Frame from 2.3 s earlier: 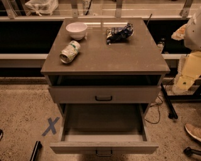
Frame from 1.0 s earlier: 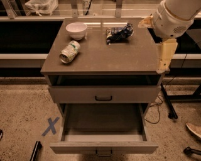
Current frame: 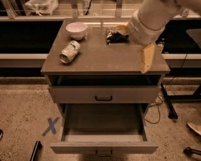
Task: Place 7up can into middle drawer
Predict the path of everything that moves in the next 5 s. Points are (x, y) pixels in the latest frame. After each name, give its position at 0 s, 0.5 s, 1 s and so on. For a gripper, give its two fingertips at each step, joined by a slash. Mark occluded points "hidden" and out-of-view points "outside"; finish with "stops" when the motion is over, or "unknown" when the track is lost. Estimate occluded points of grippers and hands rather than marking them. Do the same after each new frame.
white and green 7up can: (70, 52) (70, 52) (70, 52) (70, 52) (70, 52) (70, 52) (70, 52) (70, 52) (71, 52) (74, 52) (88, 56)
robot gripper with yellow fingers: (112, 30)/(143, 73) (106, 31)/(142, 70) (103, 31)/(140, 67) (90, 31)/(128, 61) (76, 32)/(116, 54) (64, 34)/(104, 51) (59, 39)/(96, 55) (58, 45)/(90, 59) (60, 48)/(86, 59) (65, 51)/(83, 58) (81, 53)/(93, 63)

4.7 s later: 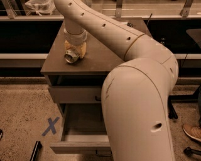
white and green 7up can: (74, 52) (95, 58) (115, 63) (128, 70) (128, 83) (129, 101) (128, 108) (127, 110) (126, 113) (125, 116) (124, 119)
robot gripper with yellow fingers: (66, 52)/(82, 58) (88, 54)/(99, 65) (109, 57)/(116, 73) (124, 63)/(127, 82) (125, 76)/(127, 94) (126, 95)/(126, 111) (125, 102)/(125, 117) (124, 104)/(124, 119) (124, 107)/(123, 121) (123, 110)/(121, 124) (122, 113)/(121, 126)

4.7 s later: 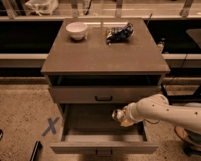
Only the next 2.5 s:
white and green 7up can: (124, 117) (123, 119) (122, 122) (121, 123) (122, 125) (117, 125)
robot gripper with yellow fingers: (122, 111)/(121, 125) (121, 114)/(120, 127) (120, 116)/(120, 130) (120, 117)/(119, 131) (120, 116)/(120, 132) (121, 112)/(122, 134)

